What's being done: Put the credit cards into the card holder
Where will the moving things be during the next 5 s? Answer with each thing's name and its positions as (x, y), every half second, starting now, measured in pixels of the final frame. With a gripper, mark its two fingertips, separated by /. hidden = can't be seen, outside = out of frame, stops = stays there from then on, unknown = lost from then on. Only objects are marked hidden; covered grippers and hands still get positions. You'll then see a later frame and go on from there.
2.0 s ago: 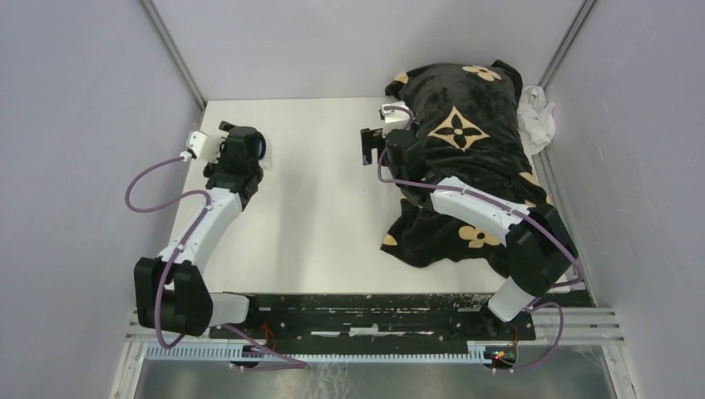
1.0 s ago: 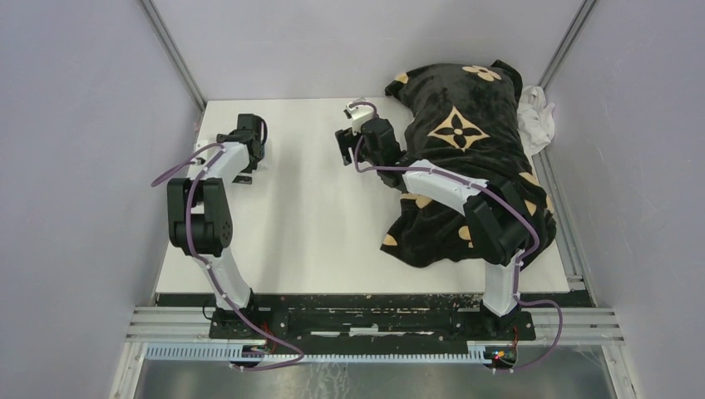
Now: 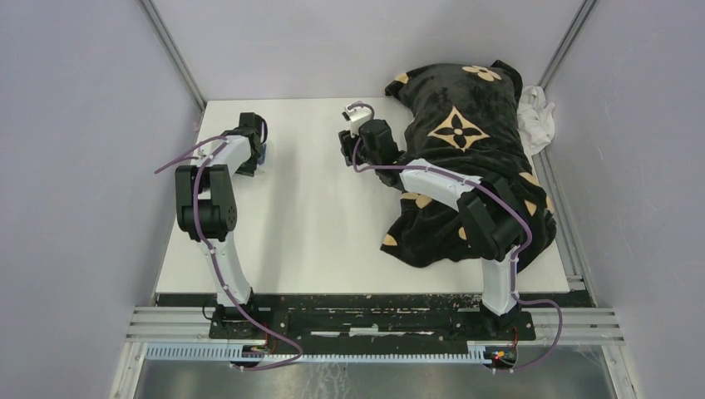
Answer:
black blanket with tan flowers: (470, 169) (479, 170) (503, 171) (526, 171) (520, 173) stops
clear plastic card tray: (243, 155) (254, 157) (274, 160) (300, 166) (310, 169) stops
blue card holder: (254, 154) (266, 158) (288, 162) (315, 167) (326, 171) stops
robot's left gripper: (243, 174)/(244, 167) (246, 174)/(246, 171) (270, 176)/(271, 174) (297, 180)/(298, 178) (308, 185)/(310, 180) (309, 186)/(318, 172) (296, 180)/(309, 160) (265, 161)/(281, 141) (248, 157)/(261, 140) (252, 159)/(265, 143) (258, 162)/(271, 147)
robot's right gripper: (343, 149)/(355, 143) (385, 154)/(386, 154) (445, 167)/(446, 167) (479, 166)/(483, 168) (452, 160)/(473, 166) (428, 162)/(451, 167) (389, 165)/(411, 170) (351, 167)/(372, 170) (334, 164)/(352, 169) (328, 166)/(345, 171) (327, 167)/(338, 171)

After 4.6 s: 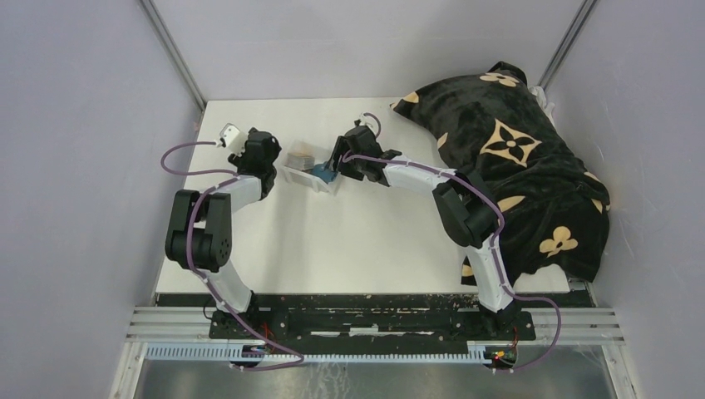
clear plastic card tray: (311, 168) (311, 168) (308, 168) (311, 170) (314, 170) (318, 172) (319, 181) stops
blue card holder: (324, 172) (323, 172) (318, 171) (322, 173) (330, 167) (343, 163) (357, 171) (369, 184) (376, 209) (372, 222) (368, 229)
gold credit card: (303, 159) (303, 159) (301, 158) (304, 160) (307, 161) (311, 162) (317, 166) stops
robot's left gripper: (254, 159)/(267, 144) (259, 162)/(272, 147) (266, 158)/(279, 144) (273, 153)/(286, 140) (290, 140)/(300, 132) (308, 130)/(316, 124) (341, 129)/(348, 125) (341, 116)/(349, 111) (350, 187)/(361, 184) (340, 232)/(353, 230) (342, 233)/(355, 230)
robot's right gripper: (327, 167)/(343, 172) (327, 167)/(336, 170) (328, 168)/(329, 169) (332, 171)/(333, 172) (339, 165)/(341, 165) (353, 162)/(354, 162) (368, 173)/(369, 173) (380, 180)/(381, 180) (387, 213)/(388, 213) (380, 223)/(381, 224) (373, 233)/(377, 235)

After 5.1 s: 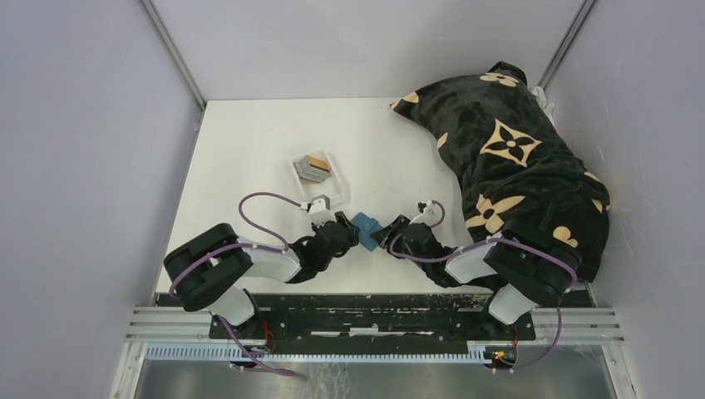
robot's right gripper: (371, 234)/(379, 239) (378, 228)/(394, 228) (371, 236)/(387, 227) (365, 238)/(380, 226) (360, 233)/(375, 220) (359, 223)/(374, 212) (359, 224)/(375, 213) (358, 225)/(372, 214) (361, 223)/(368, 218) (365, 220)/(367, 219) (373, 225)/(374, 224)

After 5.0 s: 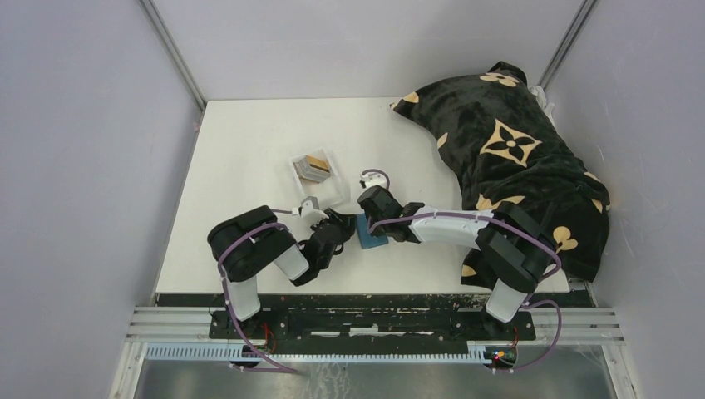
robot's left gripper: (350, 219)/(355, 216) (351, 220)/(354, 219) (353, 221)/(355, 220) (350, 224)/(352, 223) (346, 227)/(348, 226) (334, 231)/(339, 229) (310, 231)/(316, 228) (287, 216)/(299, 205) (282, 205)/(294, 193) (285, 196)/(296, 184) (291, 194)/(301, 182)
robot's right gripper: (373, 225)/(374, 224) (373, 226)/(373, 226) (375, 225)/(375, 225) (390, 220)/(390, 220) (401, 228)/(404, 228) (402, 222)/(408, 222) (369, 186)/(376, 185) (318, 161)/(326, 157) (302, 166)/(315, 160) stops

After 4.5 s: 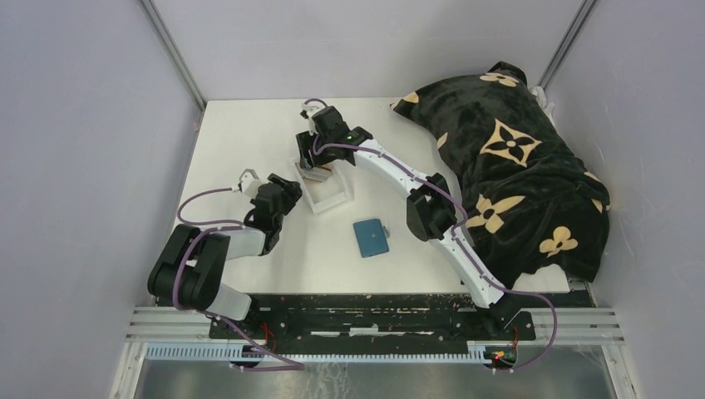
gold credit card: (321, 168) (322, 168) (322, 168) (322, 168) (322, 168) (322, 167) (325, 166) (331, 166) (341, 179) (349, 205) (352, 222)
robot's left gripper: (286, 196)/(296, 183) (291, 194)/(301, 182) (293, 194)/(302, 183) (294, 194)/(303, 183) (295, 194)/(304, 184) (295, 194)/(304, 184) (291, 193)/(300, 182) (288, 191)/(299, 180) (296, 187)/(307, 179) (320, 190)/(331, 191) (339, 212)/(346, 221)
robot's right gripper: (302, 165)/(317, 159) (305, 164)/(315, 161) (305, 166)/(315, 163) (308, 167)/(314, 165) (311, 166)/(313, 166) (315, 164)/(316, 164) (324, 161)/(324, 161) (331, 158)/(331, 158) (343, 167)/(343, 167) (354, 197)/(354, 197) (362, 213)/(362, 213)

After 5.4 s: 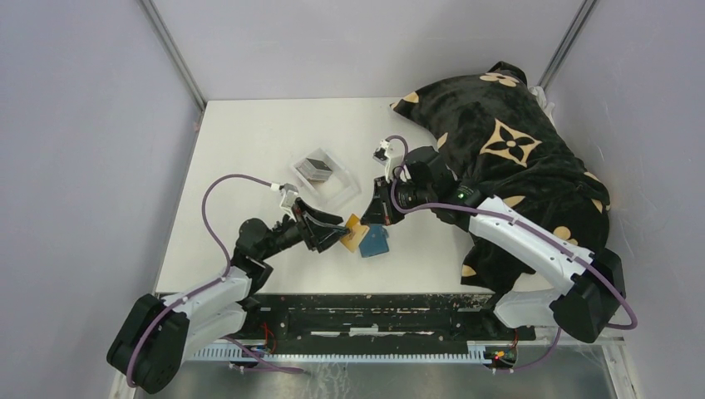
gold credit card: (354, 233) (350, 237) (346, 234) (340, 224) (332, 215) (329, 211) (330, 210) (331, 208) (334, 203) (340, 206) (344, 209)
robot's left gripper: (342, 219)/(349, 229) (350, 230)/(350, 230) (347, 224)/(347, 224) (340, 214)/(340, 214) (331, 205)/(331, 205) (322, 201)/(322, 201) (325, 200)/(325, 200) (326, 200)/(326, 200) (328, 193)/(328, 193) (331, 192)/(331, 192) (328, 208)/(335, 203)
robot's right gripper: (361, 221)/(361, 221) (357, 226)/(357, 226) (355, 218)/(355, 218) (350, 203)/(354, 202) (350, 191)/(358, 190) (355, 191)/(364, 189) (347, 196)/(354, 196) (339, 196)/(343, 197) (338, 199)/(341, 200) (337, 201)/(337, 201) (356, 208)/(356, 208)

